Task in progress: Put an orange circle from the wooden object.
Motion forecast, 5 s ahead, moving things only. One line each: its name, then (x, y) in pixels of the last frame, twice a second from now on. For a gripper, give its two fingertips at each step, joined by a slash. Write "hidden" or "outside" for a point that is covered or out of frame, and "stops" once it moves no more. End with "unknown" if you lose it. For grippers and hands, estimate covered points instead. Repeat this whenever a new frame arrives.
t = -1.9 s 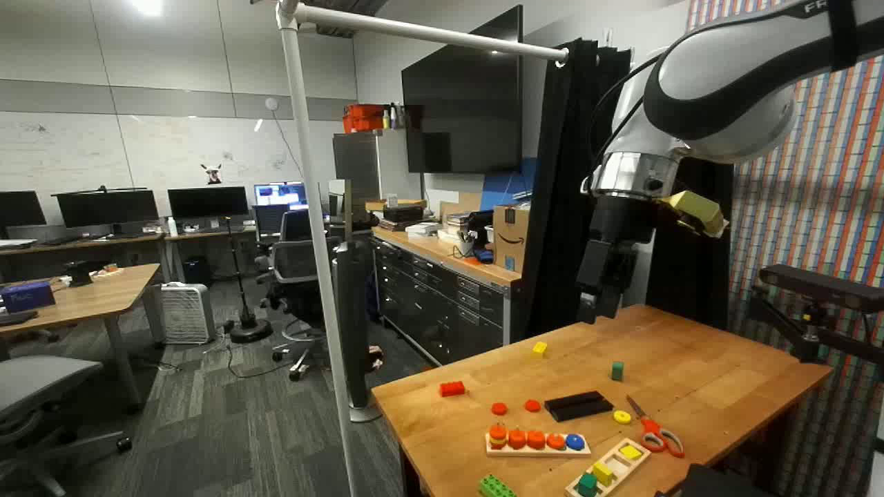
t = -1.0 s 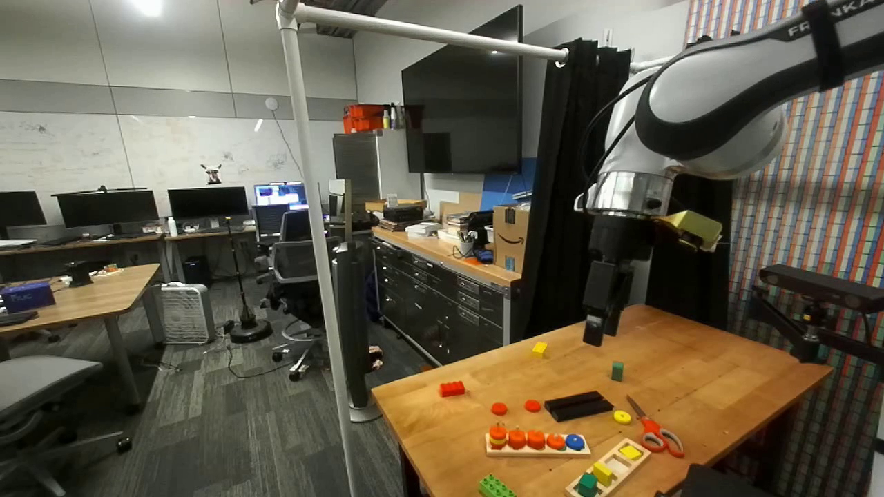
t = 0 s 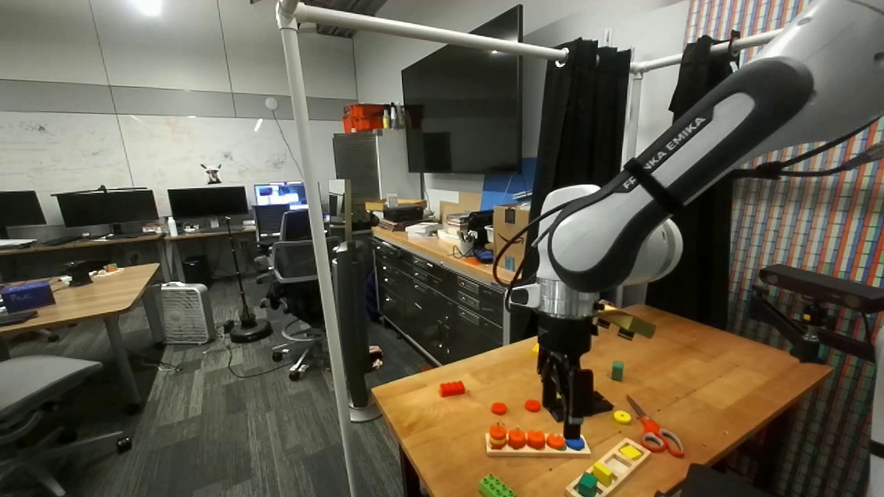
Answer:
gripper: (549, 406)/(571, 436) (526, 420)/(546, 455) (502, 420)/(517, 457) (490, 402)/(501, 436) (502, 393)/(509, 423) (503, 404)/(506, 431) (504, 409)/(505, 435) (501, 414)/(502, 439) (500, 417)/(501, 442) (500, 421)/(501, 444) (499, 431)/(499, 443)

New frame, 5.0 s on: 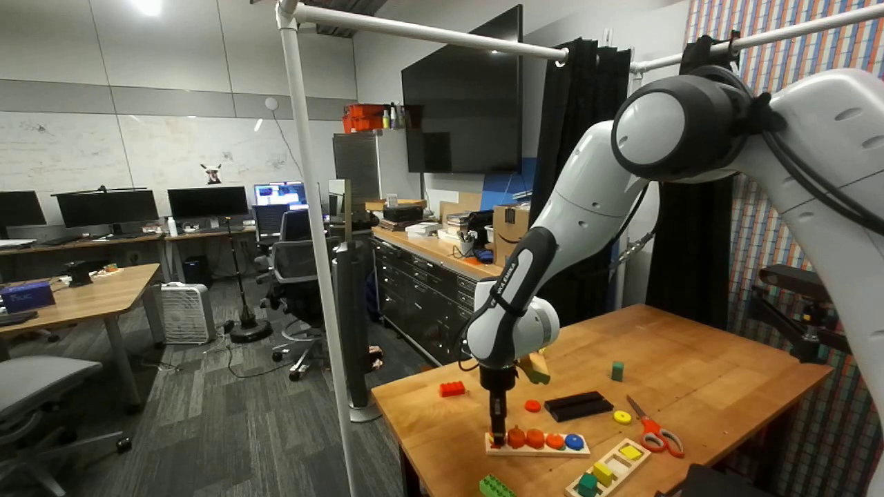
orange ring: (497, 433) (494, 430) (492, 426) (487, 421) (478, 414) (471, 425) (465, 435) (459, 440) (455, 443) stops
gripper: (499, 431)/(499, 443) (493, 426)/(493, 438) (491, 423)/(491, 435) (492, 422)/(490, 433) (480, 412)/(478, 424) (474, 412)/(471, 423) (471, 433)/(467, 443) (460, 444)/(456, 454) (458, 438)/(452, 453) (449, 403)/(437, 426) (463, 359)/(452, 382)

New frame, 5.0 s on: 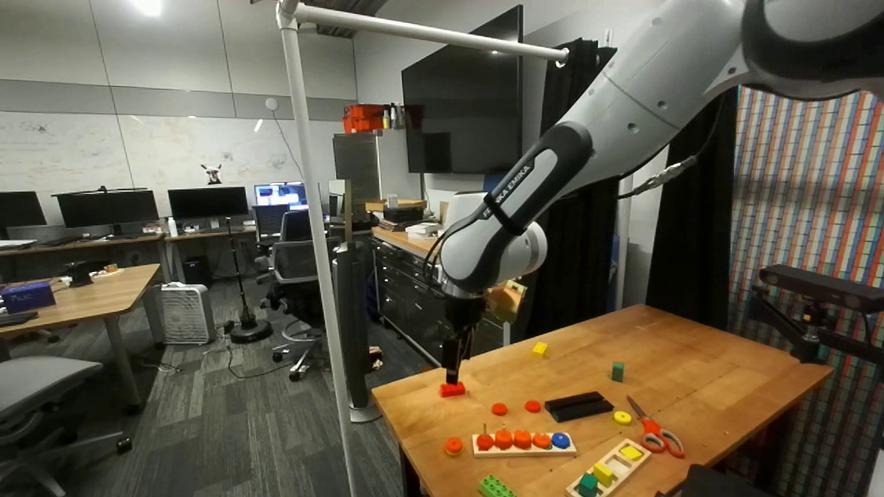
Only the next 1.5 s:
gripper: (463, 359)/(452, 382) (519, 344)/(515, 367) (594, 340)/(617, 359) unknown

